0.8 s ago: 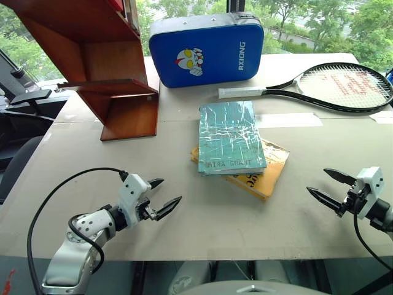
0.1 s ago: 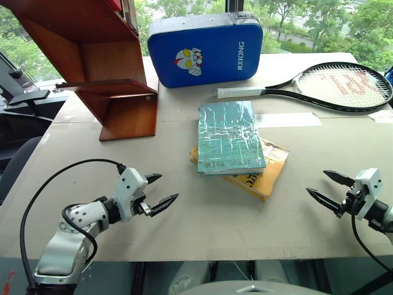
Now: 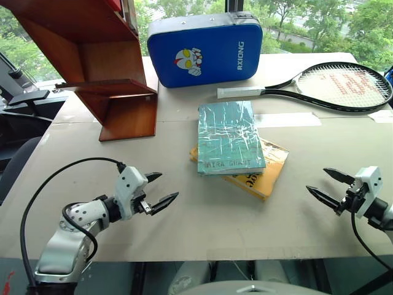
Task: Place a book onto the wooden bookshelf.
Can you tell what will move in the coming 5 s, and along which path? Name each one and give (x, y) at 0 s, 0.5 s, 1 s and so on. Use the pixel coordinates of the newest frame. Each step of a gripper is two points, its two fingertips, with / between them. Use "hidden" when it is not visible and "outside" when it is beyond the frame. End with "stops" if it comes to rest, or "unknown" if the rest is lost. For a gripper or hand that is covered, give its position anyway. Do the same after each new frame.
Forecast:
teal plastic-wrapped book: (228, 137) (225, 136) (215, 138) (200, 143) (196, 144) (206, 142) (211, 141) (192, 121) (161, 89) (131, 57) (109, 61)
left gripper: (162, 174)/(179, 192) (159, 155)/(174, 176) (142, 135)/(157, 159) (140, 138)/(155, 163) (142, 158)/(159, 174) (170, 167)/(174, 175) (193, 169)/(189, 175) (178, 144)/(173, 152) (145, 100)/(142, 111) (112, 56)/(111, 69) (86, 60)/(92, 79)
right gripper: (323, 169)/(306, 186) (299, 127)/(280, 140) (261, 98)/(255, 103) (230, 110)/(227, 114) (243, 115)/(237, 123) (282, 128)/(274, 151) (298, 138)/(290, 169) (297, 125)/(288, 154) (294, 100)/(284, 128) (290, 76)/(281, 101) (286, 75)/(276, 100)

